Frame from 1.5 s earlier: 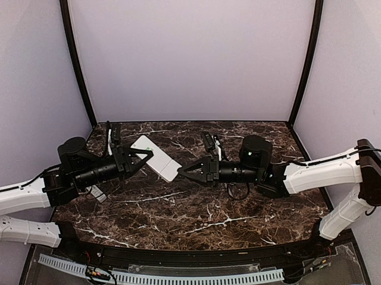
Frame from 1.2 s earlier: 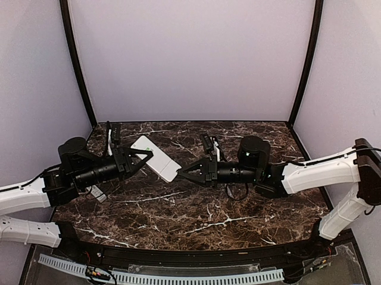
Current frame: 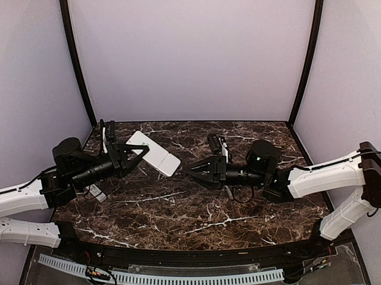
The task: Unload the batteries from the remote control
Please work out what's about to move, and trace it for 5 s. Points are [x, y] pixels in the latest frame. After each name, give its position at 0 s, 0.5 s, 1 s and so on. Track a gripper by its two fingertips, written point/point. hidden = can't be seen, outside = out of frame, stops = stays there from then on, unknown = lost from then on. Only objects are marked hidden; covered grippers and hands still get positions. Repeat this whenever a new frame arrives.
white remote control: [153, 154] [154, 155] [156, 157] [157, 158] [157, 159] [157, 160] [156, 163] [155, 164] [154, 165] [153, 164] [151, 162]
white battery cover: [170, 165] [171, 167] [172, 169] [173, 171] [172, 172] [172, 174] [170, 176] [168, 178] [167, 179] [167, 178] [165, 175]
robot's left gripper: [147, 150]/[147, 148] [149, 151]/[149, 149] [152, 154]/[152, 152] [151, 154]/[152, 152] [151, 154]/[152, 152] [152, 156]/[152, 155] [151, 158]/[151, 157] [150, 159]/[151, 159] stops
robot's right gripper: [185, 170]/[186, 175] [176, 170]/[179, 175] [171, 171]/[174, 175] [173, 173]/[174, 175] [174, 173]/[175, 175] [174, 175]/[176, 178] [174, 177]/[177, 181] [175, 179]/[177, 182] [174, 179]/[176, 182] [173, 180]/[174, 182] [171, 179]/[172, 181]

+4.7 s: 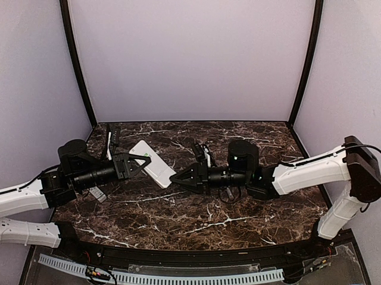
white remote control: [153, 164] [150, 161] [149, 160] [147, 160] [146, 160] [153, 174] [160, 185] [167, 187] [168, 188] [169, 188] [183, 193]
white battery cover: [166, 178] [165, 173] [164, 171] [178, 190] [203, 223] [212, 226] [216, 228] stops
robot's left gripper: [148, 161]/[150, 160] [146, 159]/[147, 158] [143, 157]/[144, 155] [139, 154]/[140, 152] [140, 156]/[141, 154] [144, 167]/[146, 165] [157, 184]/[159, 183] [164, 183]/[165, 181] [164, 183]/[165, 181] [163, 182]/[166, 178] [138, 172]/[144, 165]
robot's right gripper: [171, 180]/[173, 183] [170, 178]/[171, 180] [172, 174]/[173, 175] [176, 177]/[176, 177] [181, 176]/[181, 177] [192, 171]/[199, 176] [172, 190]/[190, 184] [158, 206]/[180, 195] [161, 202]/[179, 195] [164, 202]/[180, 196] [178, 202]/[194, 200]

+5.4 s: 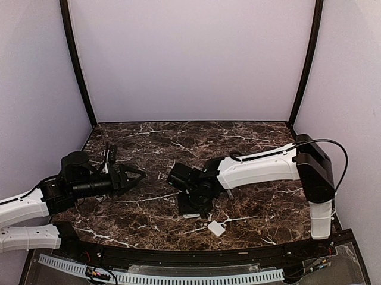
clear-handled screwdriver: [227, 188] [227, 188] [227, 188] [227, 188] [227, 188] [227, 188] hidden hidden hidden [196, 163] [188, 164]
robot's left gripper: [138, 181]/[145, 174] [140, 183]/[147, 176] [140, 183]/[147, 176] [139, 182]/[146, 175] [142, 187]/[150, 180] [146, 181]/[155, 173] [143, 182]/[152, 173] [141, 186]/[150, 176] [144, 182]/[153, 174] [162, 167]/[166, 163] [170, 154]/[168, 152]
robot's right gripper: [182, 210]/[197, 209] [185, 210]/[200, 211] [182, 209]/[202, 210] [184, 188]/[205, 190] [222, 183]/[239, 184] [226, 189]/[239, 189] [226, 196]/[236, 195] [229, 197]/[233, 196] [224, 185]/[226, 185] [209, 174]/[210, 175] [199, 188]/[199, 189]

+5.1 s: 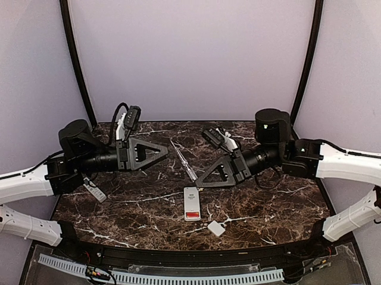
clear-handled screwdriver: [185, 164] [180, 177] [178, 178] [176, 181] [174, 182] [174, 183] [171, 181] [161, 165] [161, 154] [163, 149] [163, 147]
robot's left gripper: [169, 152]/[166, 150] [159, 153]/[160, 147] [154, 160]/[158, 153] [158, 166]/[163, 159] [164, 165]/[166, 161] [165, 164]/[165, 164] [163, 162]/[163, 162] [144, 147]/[144, 147] [145, 134]/[145, 134] [145, 131]/[145, 131] [142, 130]/[142, 129]
robot's right gripper: [197, 186]/[197, 186] [186, 193]/[188, 192] [188, 196]/[190, 194] [184, 197]/[186, 196] [184, 199]/[186, 198] [184, 200]/[186, 199] [177, 203]/[193, 192] [187, 175]/[204, 173] [172, 161]/[185, 166] [169, 158]/[178, 163] [168, 148]/[174, 153]

